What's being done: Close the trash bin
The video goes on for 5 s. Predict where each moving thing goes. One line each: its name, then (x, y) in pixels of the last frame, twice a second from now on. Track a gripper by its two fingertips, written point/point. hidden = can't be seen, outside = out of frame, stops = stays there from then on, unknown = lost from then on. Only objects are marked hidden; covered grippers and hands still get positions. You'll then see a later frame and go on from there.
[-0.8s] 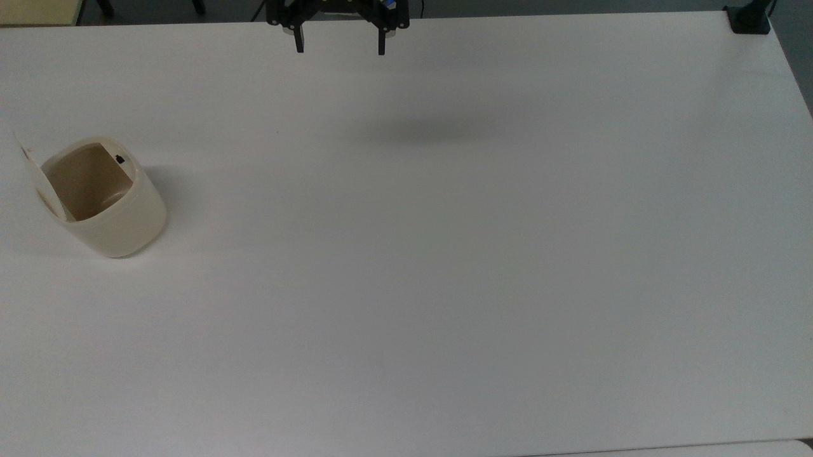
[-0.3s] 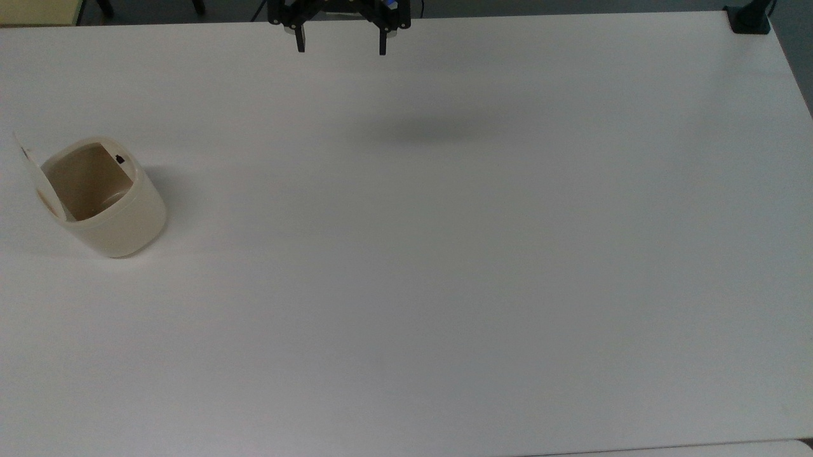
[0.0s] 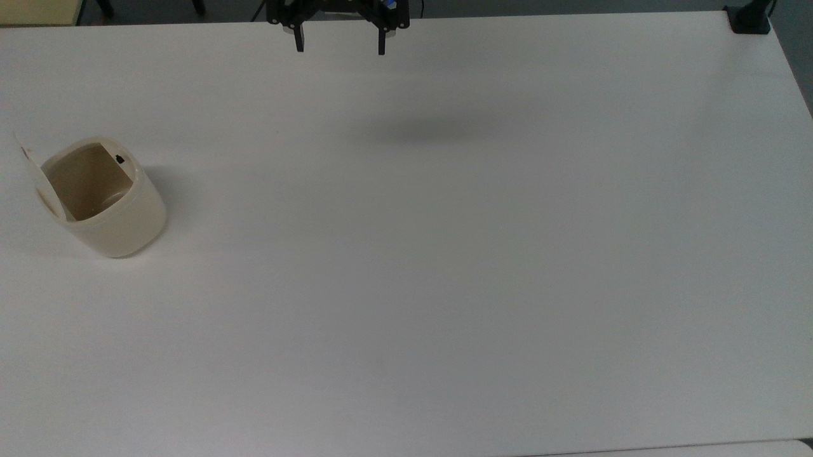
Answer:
cream trash bin lid: (43, 180) (43, 180) (43, 180) (43, 180) (43, 180) (43, 180) (43, 180) (43, 180) (50, 181) (71, 179) (82, 178)
gripper: (305, 46)/(379, 49) (310, 48)/(374, 51) (342, 55)/(343, 55) (317, 56)/(318, 56) (175, 62)/(175, 62) (37, 104)/(37, 104) outside (4, 158)/(4, 159) (29, 165)/(29, 165) (86, 163)/(86, 163) (124, 176)/(125, 177)

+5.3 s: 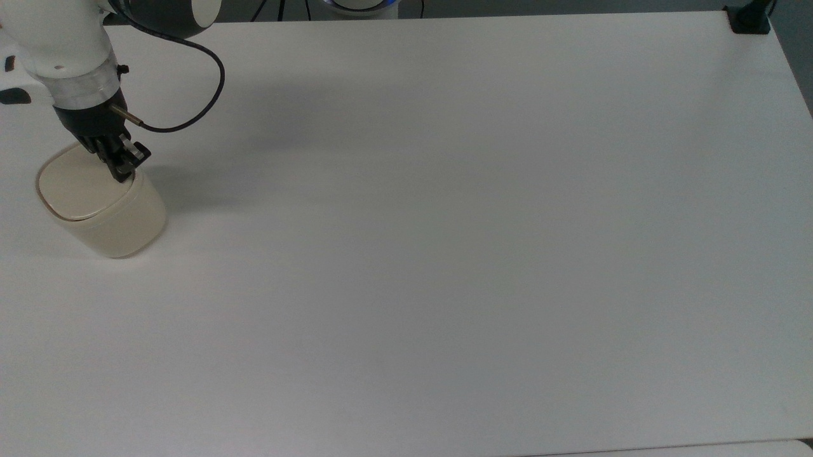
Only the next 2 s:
gripper: (124, 176)/(124, 177) (151, 173)/(152, 173) (286, 121)/(287, 121) (330, 90)/(353, 92) (303, 57)/(375, 65)

